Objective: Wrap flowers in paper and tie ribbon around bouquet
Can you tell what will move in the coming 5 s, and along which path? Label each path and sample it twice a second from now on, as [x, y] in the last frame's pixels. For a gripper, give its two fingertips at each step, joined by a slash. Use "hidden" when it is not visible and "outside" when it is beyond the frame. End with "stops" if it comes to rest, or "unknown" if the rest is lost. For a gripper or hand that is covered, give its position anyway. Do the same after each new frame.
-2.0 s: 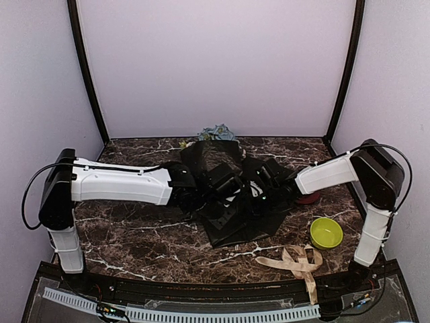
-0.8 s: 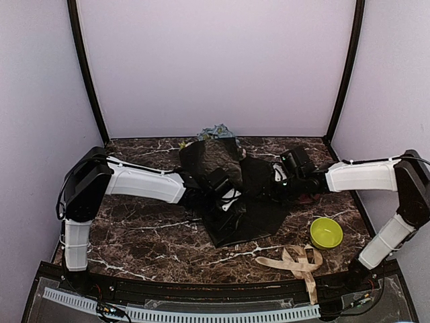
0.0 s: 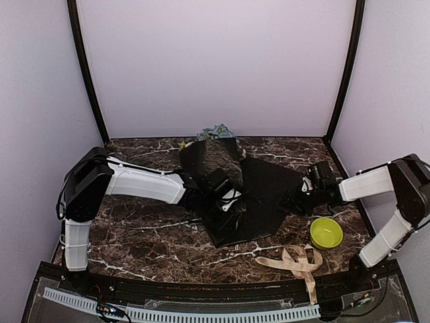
black wrapping paper: [236, 191] [230, 187] [220, 185] [215, 186] [215, 188] [215, 189] [213, 189] stops
left gripper: [232, 217]/[228, 219] [232, 217]/[228, 219] [229, 218]/[225, 221] [223, 222]/[218, 225] [214, 219]/[208, 224] [206, 215]/[201, 220] [201, 212]/[197, 218] [196, 210]/[193, 216] [191, 200]/[189, 207] [189, 191]/[188, 197] [188, 181]/[187, 187]
right gripper: [281, 202]/[284, 207] [269, 186]/[271, 191] [249, 180]/[250, 184] [232, 184]/[234, 188] [227, 195]/[229, 199] [223, 201]/[225, 205] [213, 201]/[215, 205] [204, 201]/[206, 205] [200, 201]/[202, 206] [200, 203]/[202, 208] [200, 205]/[203, 210]

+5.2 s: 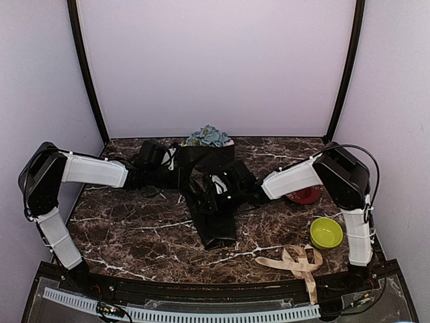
black wrapping paper: [210, 190] [204, 189] [201, 189] [201, 189] [203, 188] [203, 186] stops
left gripper: [187, 177]/[187, 182] [182, 175]/[181, 180] [179, 175]/[178, 180] [180, 176]/[179, 180] [182, 172]/[181, 177] [182, 170]/[180, 175] [182, 170]/[181, 174] [182, 170]/[181, 174] [181, 165]/[180, 169] [173, 157]/[172, 163] [185, 188]/[183, 194]
right gripper: [200, 207]/[203, 211] [216, 215]/[221, 222] [221, 216]/[227, 224] [204, 218]/[211, 225] [199, 227]/[206, 233] [201, 221]/[210, 229] [215, 231]/[224, 239] [213, 226]/[222, 234] [211, 224]/[218, 231] stops

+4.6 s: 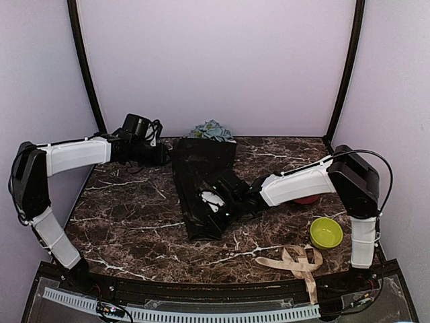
beige ribbon: [298, 265] [298, 265] [298, 265] [298, 265] [298, 265] [293, 243] [286, 215] [283, 225] [280, 237] [270, 242] [269, 242]
left gripper: [171, 155]/[169, 161] [191, 200]/[187, 206] [191, 205]/[188, 211] [191, 209]/[188, 213] stops
right gripper: [210, 224]/[217, 231] [210, 224]/[217, 231] [215, 219]/[223, 226] [232, 229]/[240, 236] [250, 254]/[257, 260] [266, 188]/[271, 193] [283, 97]/[286, 101] [243, 161]/[247, 165] [201, 232]/[206, 235] [202, 229]/[214, 234] [226, 200]/[230, 210]

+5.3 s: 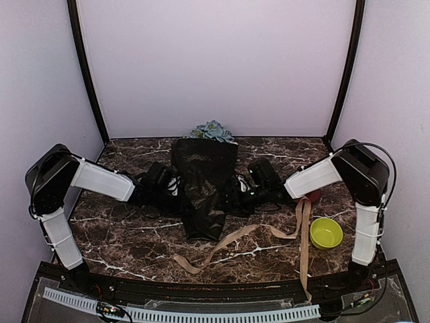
beige ribbon: [269, 242] [269, 242] [269, 242] [269, 242] [268, 242] [266, 242] [259, 242] [253, 241] [245, 236] [229, 226] [211, 216]
left gripper: [191, 210]/[188, 214] [191, 210]/[188, 214] [190, 209]/[187, 216] [201, 226]/[192, 234] [212, 262]/[198, 266] [201, 262]/[191, 265] [183, 256]/[180, 259] [165, 248]/[162, 251] [154, 219]/[150, 222] [134, 178]/[131, 181] [117, 145]/[115, 149]
right gripper: [221, 202]/[226, 213] [218, 207]/[220, 213] [218, 207]/[220, 213] [217, 206]/[220, 212] [216, 206]/[219, 212] [215, 204]/[218, 210] [214, 200]/[217, 207] [213, 197]/[216, 203] [213, 196]/[216, 202] [215, 198]/[218, 204] [217, 201]/[220, 207]

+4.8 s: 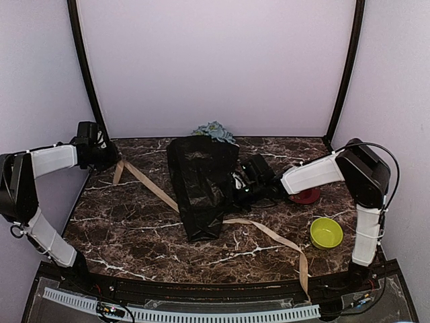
beige ribbon: [219, 219] [201, 211] [220, 222] [225, 225] [225, 226] [222, 223] [219, 221] [216, 206] [210, 184] [201, 190] [198, 192]
left gripper: [122, 157]/[120, 161] [112, 131]/[110, 135] [187, 152]/[185, 157] [202, 179]/[199, 183] [201, 185]/[198, 188] [201, 185]/[198, 188] [201, 185]/[198, 188] [200, 185]/[197, 188] [199, 184]/[196, 187] [196, 182]/[192, 185] [188, 179]/[185, 184]
right gripper: [217, 201]/[220, 207] [218, 202]/[220, 208] [220, 205]/[222, 211] [220, 209]/[224, 215] [232, 196]/[236, 205] [249, 209]/[254, 216] [267, 222]/[272, 227] [269, 188]/[273, 192] [234, 126]/[235, 130] [202, 157]/[203, 161] [197, 165]/[199, 170]

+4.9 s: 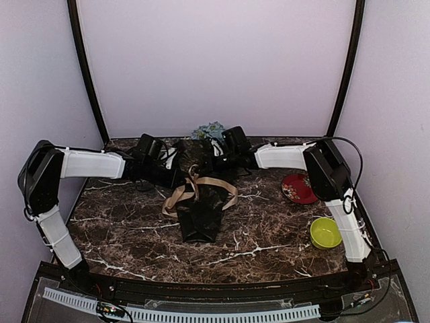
left gripper: [187, 180]/[185, 184] [190, 174]/[187, 179] [192, 168]/[189, 174] [192, 167]/[189, 173] [192, 169]/[189, 175] [192, 170]/[189, 175] [192, 170]/[189, 175] [194, 167]/[189, 174] [198, 163]/[191, 171] [199, 168]/[192, 175] [186, 177]/[182, 181]
right gripper: [197, 166]/[199, 170] [196, 161]/[198, 165] [194, 155]/[197, 159] [196, 156]/[199, 160] [202, 155]/[207, 162] [195, 160]/[201, 168] [196, 167]/[202, 174] [200, 173]/[204, 178] [200, 176]/[204, 180] [200, 176]/[204, 180] [204, 170]/[207, 175]

